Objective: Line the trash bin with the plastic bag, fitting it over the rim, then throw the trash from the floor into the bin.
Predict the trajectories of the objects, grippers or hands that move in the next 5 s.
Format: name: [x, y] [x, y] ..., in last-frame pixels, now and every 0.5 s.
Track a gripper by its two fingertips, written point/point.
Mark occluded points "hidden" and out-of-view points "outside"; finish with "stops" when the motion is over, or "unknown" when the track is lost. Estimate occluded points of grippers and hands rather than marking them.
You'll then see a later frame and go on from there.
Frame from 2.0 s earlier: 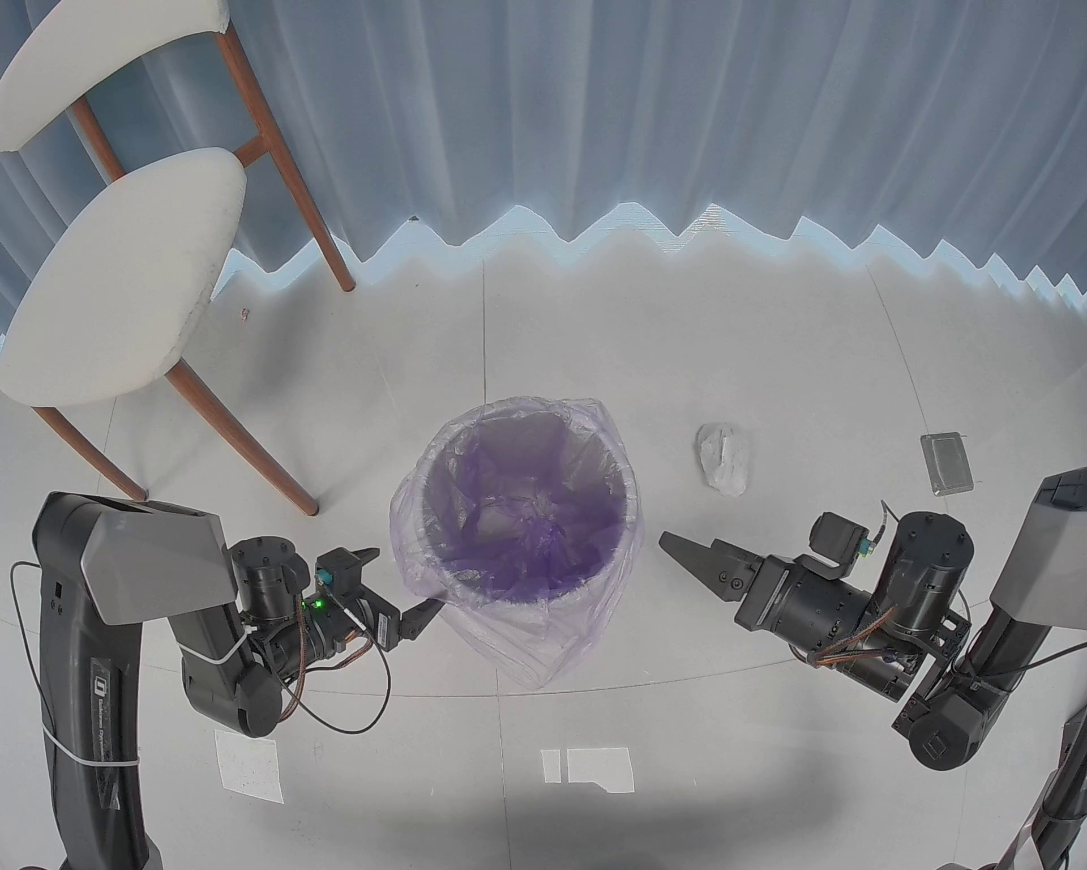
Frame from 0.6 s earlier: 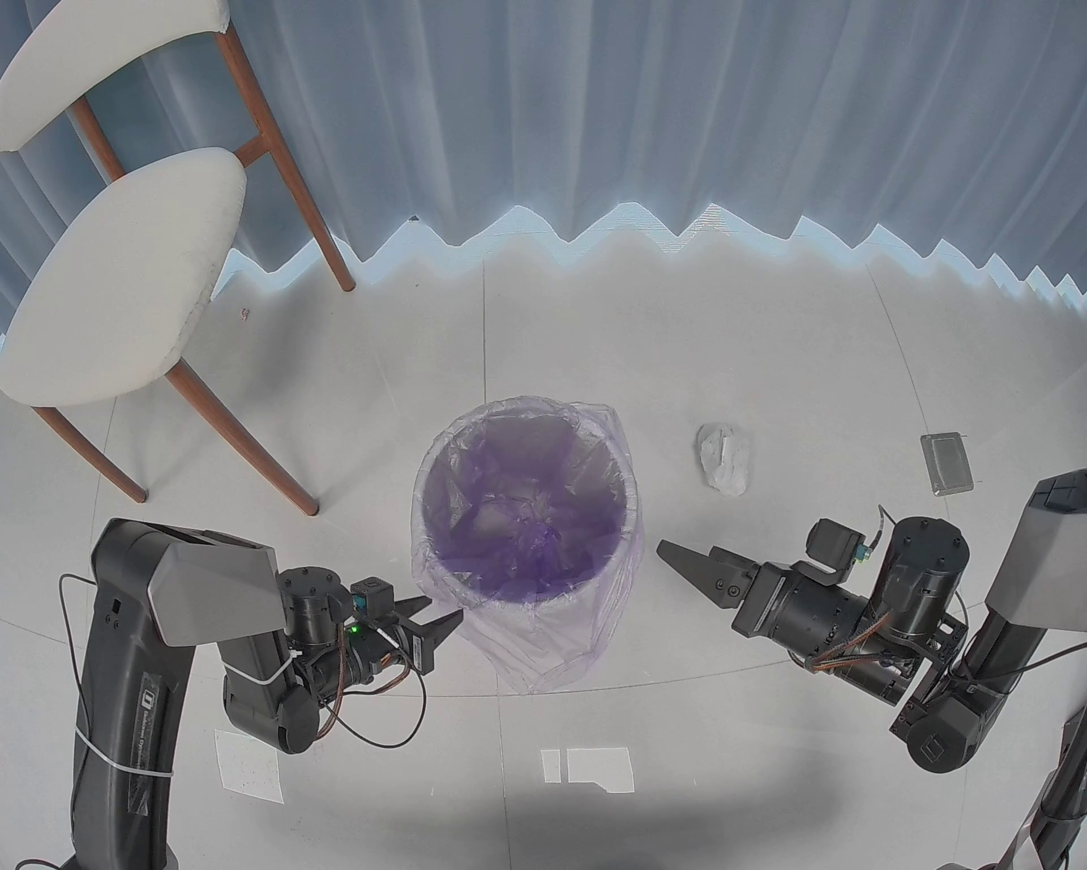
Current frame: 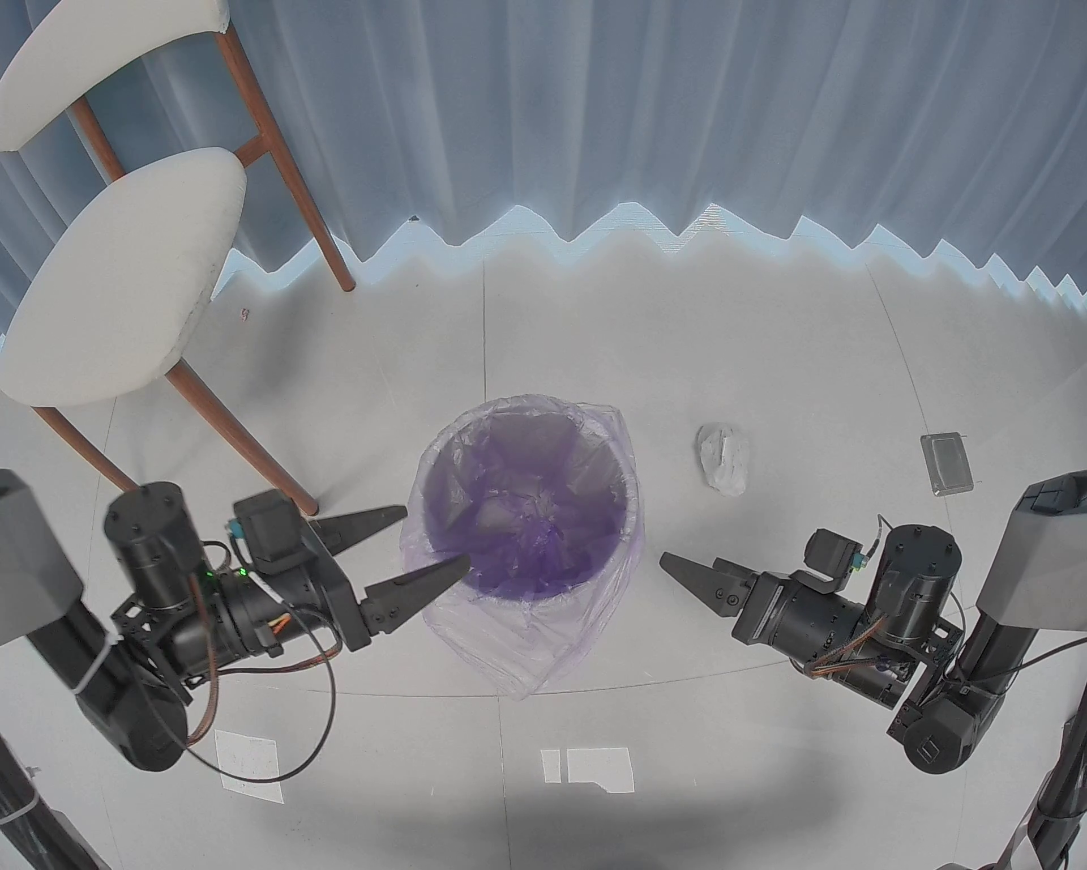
robot's left gripper: [403, 510]/[463, 559] [371, 331]/[410, 365] [317, 262]/[321, 282] [226, 286]/[199, 340] [211, 282]/[178, 343] [215, 292]/[181, 357] [219, 303]/[186, 370] [221, 310]/[190, 378] [224, 316]/[193, 385] stops
robot's right gripper: [664, 569]/[715, 574] [656, 599]/[709, 602] [664, 577]/[714, 587] [678, 555]/[726, 573] [639, 522]/[690, 543] [635, 528]/[686, 546] [620, 529]/[673, 546] [620, 532]/[672, 547] [643, 544]/[697, 561] [641, 551]/[697, 565] [604, 558]/[663, 568]

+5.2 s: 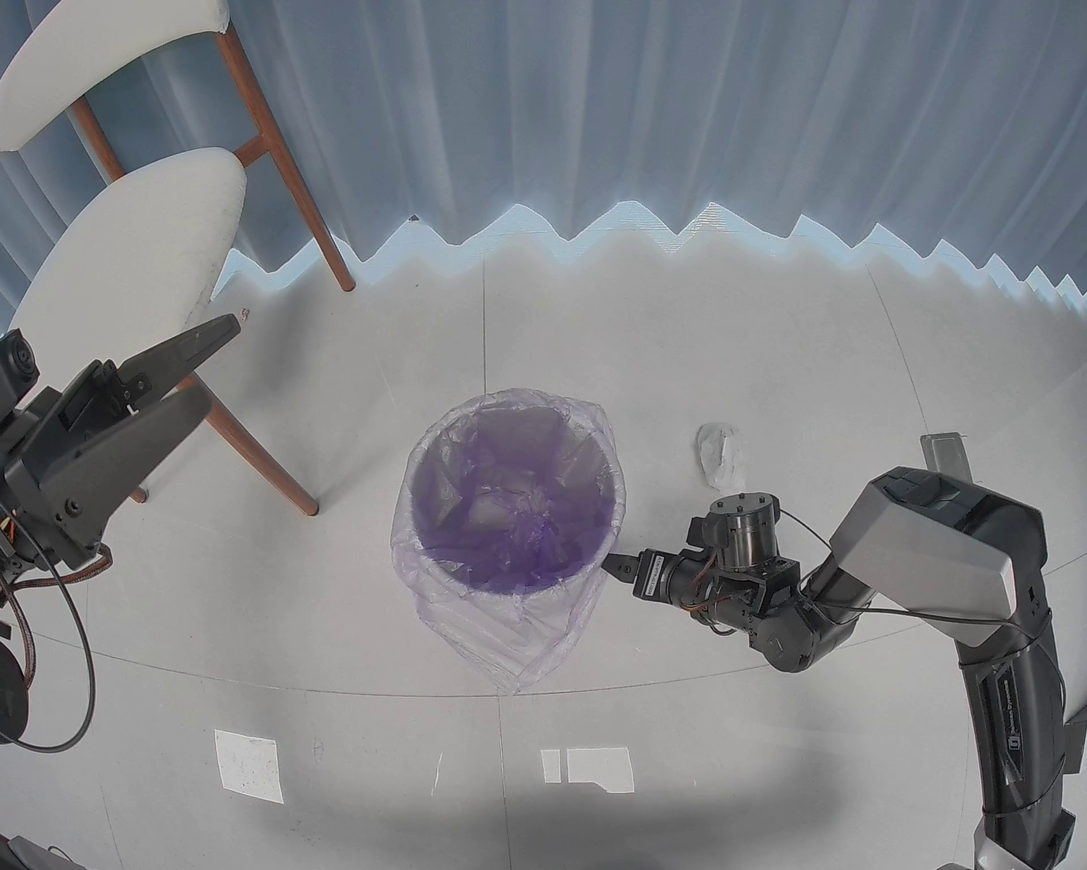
purple plastic bag: [508, 527] [503, 517] [502, 513] [504, 514] [504, 536] [487, 571] [458, 604] [430, 631] [412, 633] [411, 636] [411, 626]
round trash bin: [515, 496] [507, 491] [505, 489] [506, 489] [505, 512] [485, 548] [452, 583] [422, 612] [404, 616] [403, 620] [403, 610]
crumpled white tissue: [722, 459] [722, 459] [722, 459] [722, 459] [725, 472] [714, 496] [693, 522] [672, 543] [657, 546] stops
robot's left gripper: [228, 321]/[195, 393] [228, 321]/[195, 394] [232, 328]/[198, 404] [229, 323]/[193, 400] [185, 344]/[141, 431] [177, 310]/[126, 388] [177, 300]/[127, 368] [175, 285]/[123, 320] [169, 280]/[129, 297] [174, 278]/[140, 283] [177, 280]/[141, 287]
robot's right gripper: [598, 562]/[657, 573] [592, 550]/[652, 564] [599, 561]/[658, 575] [655, 557]/[718, 571] [691, 511]/[755, 525] [703, 492]/[767, 500] [707, 502]/[770, 510] [695, 509]/[758, 516] [674, 509]/[738, 514] [664, 512]/[728, 517] [665, 510]/[729, 516]

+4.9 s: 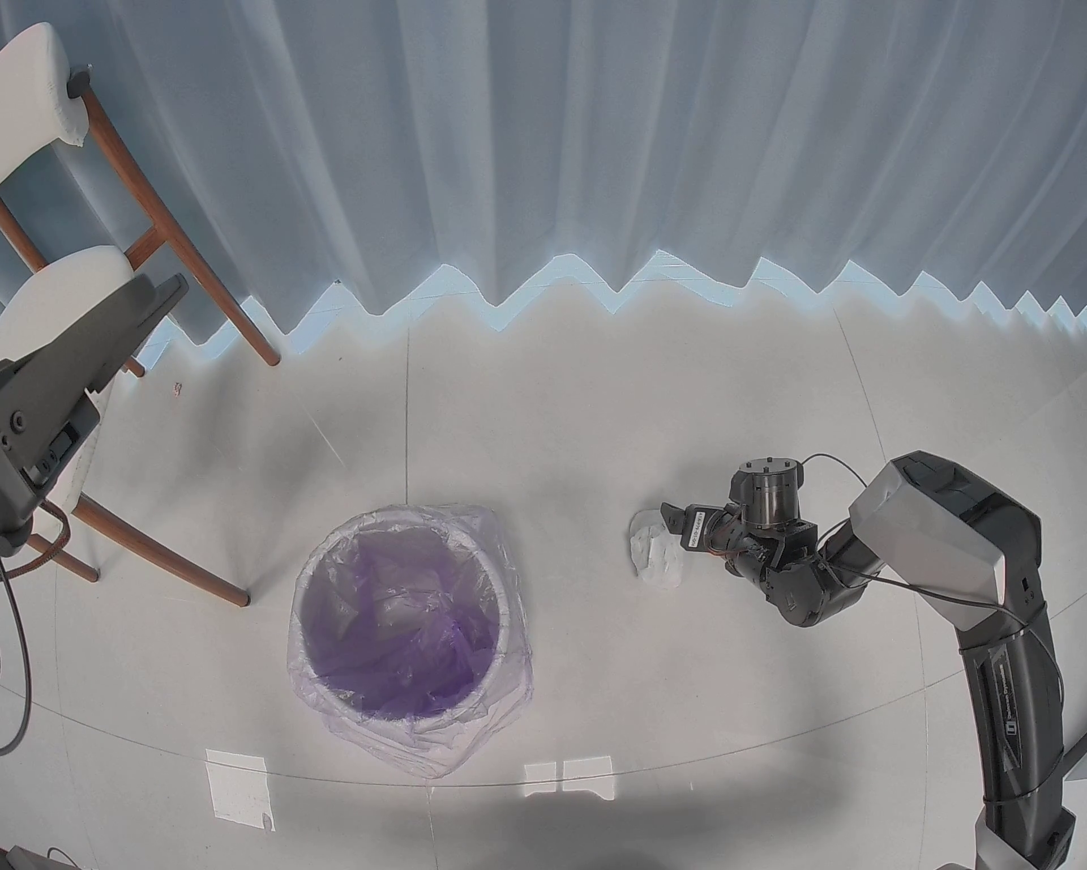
purple plastic bag: [411, 636] [413, 588] [414, 572] [414, 571] [414, 571] [413, 569] [412, 568] [449, 570] [514, 573] [587, 576] [603, 579]
round trash bin: [403, 620] [404, 568] [406, 550] [406, 549] [406, 549] [404, 547] [403, 546] [443, 547] [513, 549] [588, 552] [606, 556]
crumpled white tissue: [656, 549] [656, 508] [655, 495] [656, 488] [666, 456] [676, 401] [686, 346] [679, 325] [658, 348] [618, 464] [611, 509]
robot's left gripper: [177, 280]/[141, 286] [182, 287]/[144, 299] [186, 304]/[154, 330] [191, 314]/[162, 341] [192, 314]/[164, 341] [199, 323]/[169, 354] [247, 369]/[244, 386] [252, 372]/[261, 381] [242, 343]/[260, 338] [246, 346]/[266, 347] [253, 353]/[273, 356]
robot's right gripper: [665, 511]/[729, 517] [653, 505]/[717, 509] [634, 489]/[698, 488] [638, 502]/[676, 500] [666, 462]/[671, 463] [674, 417]/[680, 419] [686, 388]/[692, 391] [679, 323]/[683, 327] [658, 369]/[663, 372] [617, 498]/[623, 499] [617, 541]/[623, 542]

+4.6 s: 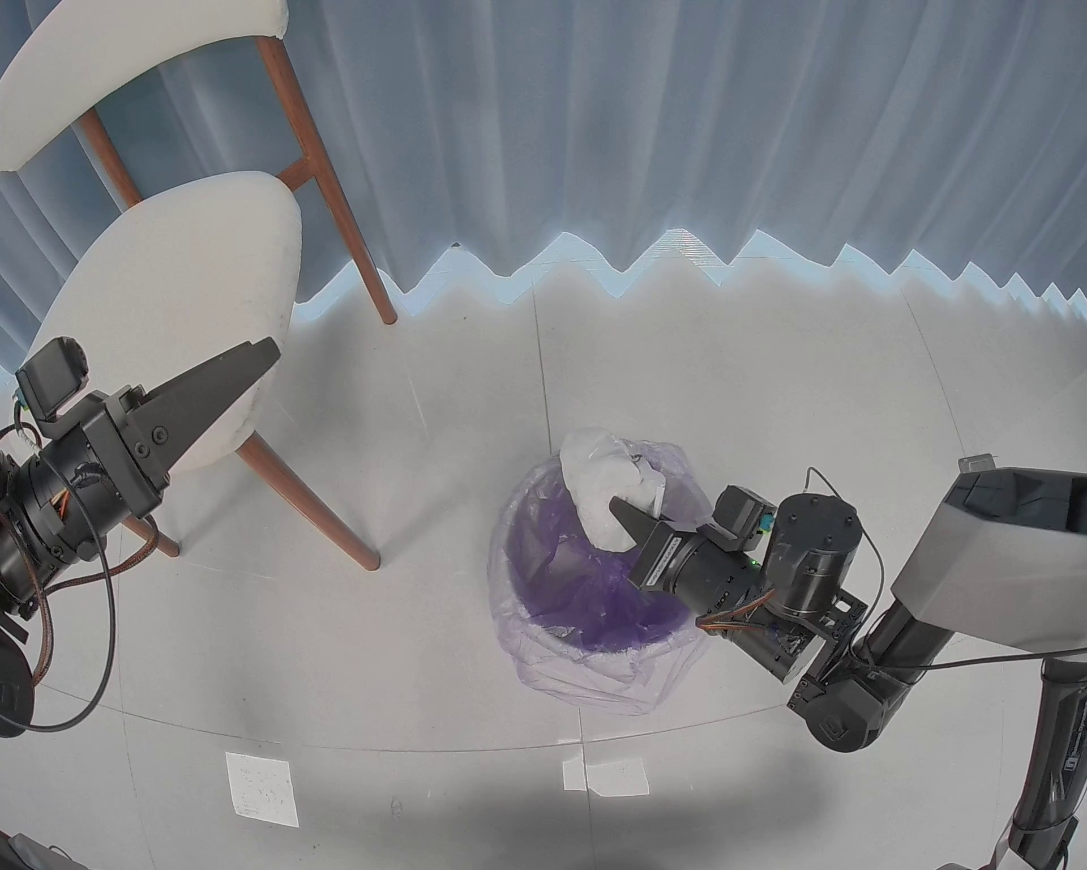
crumpled white tissue: [610, 488] [611, 515] [613, 542] [595, 593] [592, 603] stops
robot's left gripper: [247, 348]/[267, 349] [254, 355]/[274, 358] [256, 357]/[276, 361] [259, 360]/[279, 365] [260, 365]/[280, 371] [211, 320]/[231, 350] [99, 438]/[110, 481] [49, 645]/[79, 745] [58, 692]/[122, 802] [103, 741]/[197, 824] [57, 732]/[138, 768]
robot's right gripper: [615, 509]/[621, 510] [616, 544]/[622, 544] [618, 563]/[623, 563] [584, 569]/[652, 565] [587, 560]/[655, 557] [646, 444]/[716, 455] [842, 409]/[896, 425] [1000, 511]/[1037, 500] [1002, 618]/[1046, 583] [971, 775]/[1028, 715] [1001, 748]/[1060, 697]

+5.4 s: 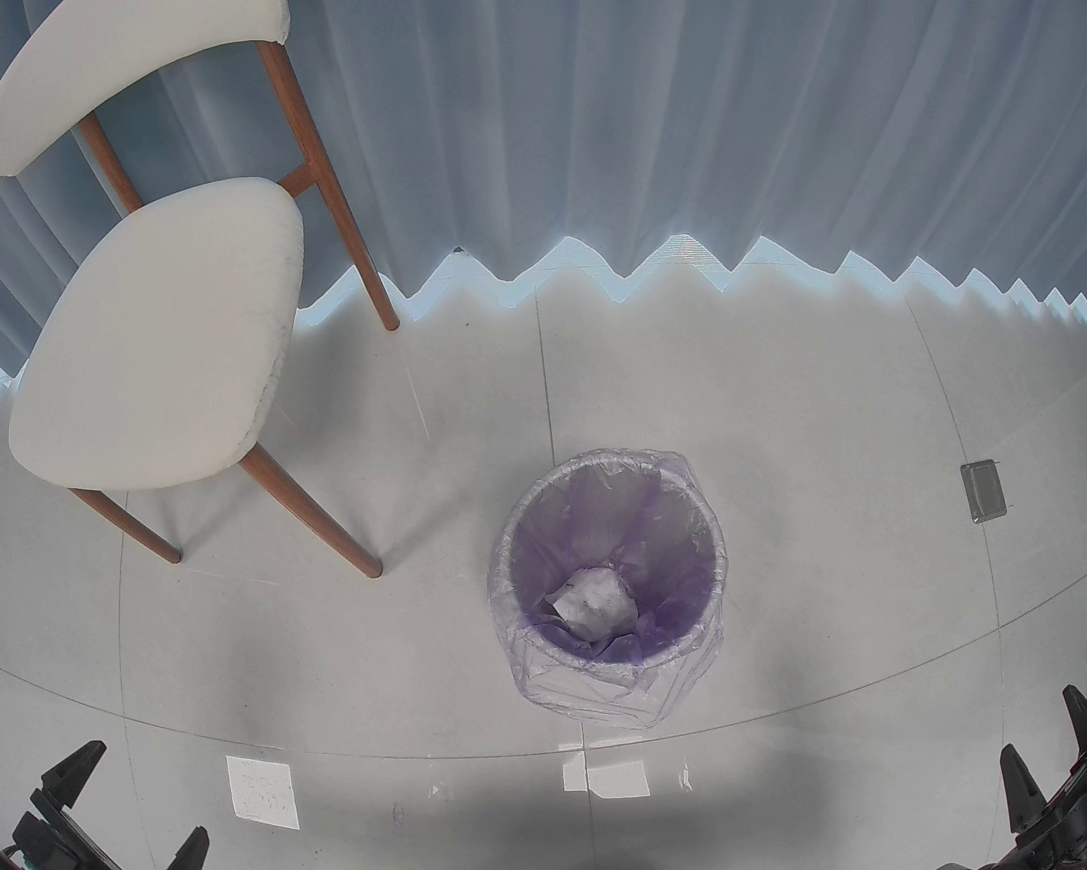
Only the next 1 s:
robot's left gripper: [105, 745]/[201, 828] [66, 733]/[149, 788] [77, 747]/[162, 803]

